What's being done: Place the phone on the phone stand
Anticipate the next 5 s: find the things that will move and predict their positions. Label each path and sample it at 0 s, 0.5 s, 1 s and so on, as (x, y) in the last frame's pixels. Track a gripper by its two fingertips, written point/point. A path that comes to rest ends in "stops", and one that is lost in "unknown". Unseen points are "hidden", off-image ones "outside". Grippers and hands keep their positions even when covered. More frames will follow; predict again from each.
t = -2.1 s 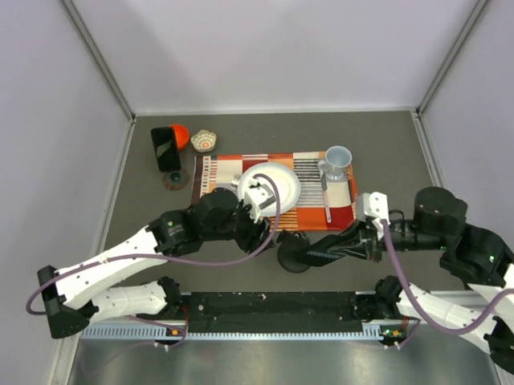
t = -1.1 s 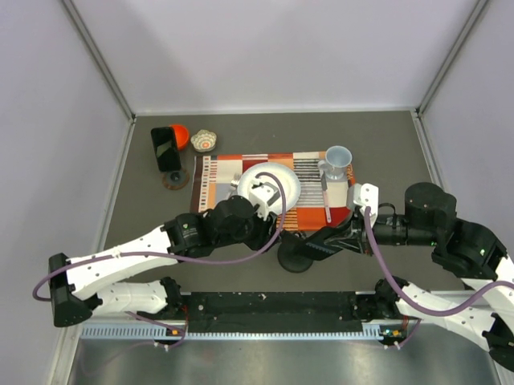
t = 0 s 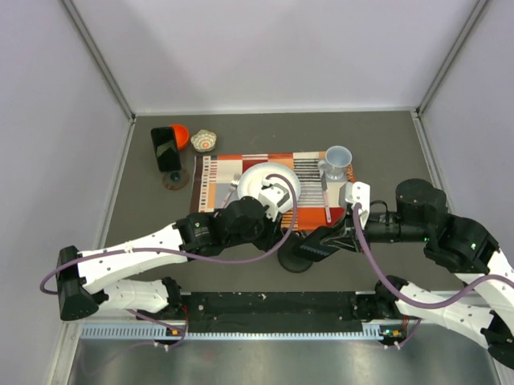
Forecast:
black phone: (317, 243) (297, 244) (283, 247) (277, 250) (276, 249) (271, 249) (268, 240) (264, 235) (262, 234) (263, 237) (267, 243)
black round-based phone stand: (294, 252) (295, 255) (296, 260) (296, 263) (296, 262) (289, 260) (281, 252) (278, 248) (273, 250) (272, 254) (276, 256)
robot's left gripper: (279, 234)/(283, 237) (280, 234)/(280, 234) (282, 242)/(282, 242) (281, 242)/(281, 242) (279, 240)/(279, 240) (272, 238)/(272, 238) (261, 230)/(261, 230) (252, 227)/(252, 227) (249, 227)/(249, 227) (248, 231)/(248, 231) (227, 224)/(240, 233)
robot's right gripper: (320, 239)/(320, 236) (301, 241)/(301, 238) (284, 245)/(283, 242) (282, 248)/(282, 245) (284, 248)/(284, 246) (280, 245)/(280, 243) (280, 237)/(281, 235) (275, 230)/(276, 228) (275, 226)/(277, 225) (274, 229)/(276, 228) (280, 237)/(282, 236)

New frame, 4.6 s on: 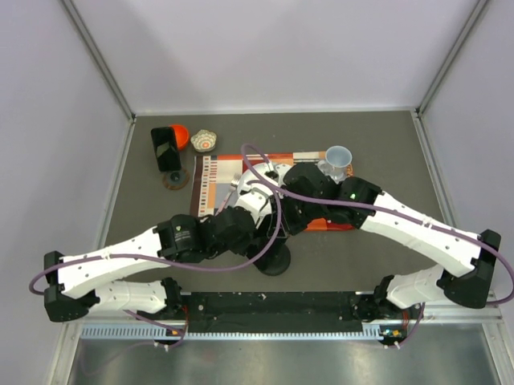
black phone: (263, 238) (268, 245) (272, 247) (272, 248) (271, 249) (268, 248) (239, 236) (191, 207) (171, 192) (163, 186) (157, 184)
black round-based phone stand: (272, 255) (277, 257) (277, 260) (277, 260) (277, 260) (273, 259) (244, 247) (194, 221) (171, 208) (165, 201) (163, 204)
robot's left gripper: (246, 233)/(249, 235) (220, 224)/(236, 237) (245, 224)/(265, 247) (273, 215)/(298, 234) (270, 228)/(298, 246) (271, 228)/(296, 239) (239, 215)/(265, 224) (170, 192)/(197, 192) (153, 166)/(178, 164) (150, 171)/(175, 171) (141, 171)/(166, 166)
robot's right gripper: (275, 233)/(277, 232) (280, 238)/(282, 237) (285, 249)/(302, 238) (320, 217)/(345, 209) (332, 221)/(359, 214) (333, 233)/(358, 223) (323, 244)/(345, 235) (321, 243)/(341, 230) stops

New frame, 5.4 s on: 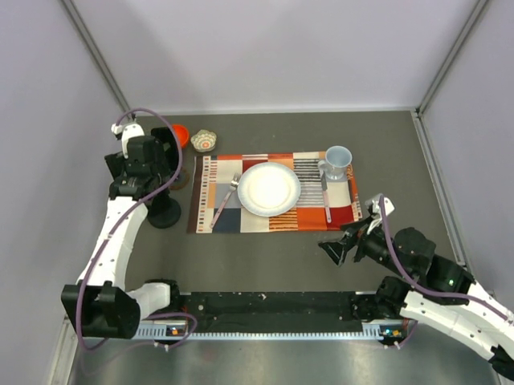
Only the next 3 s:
robot's left gripper: (124, 178)/(153, 167) (117, 168)/(148, 155) (125, 171)/(154, 157) (130, 183)/(157, 172) (138, 177)/(163, 173) (138, 168)/(164, 167) (131, 172)/(162, 170)
robot's right gripper: (319, 241)/(340, 226) (321, 234)/(344, 221) (322, 232)/(346, 218) stops

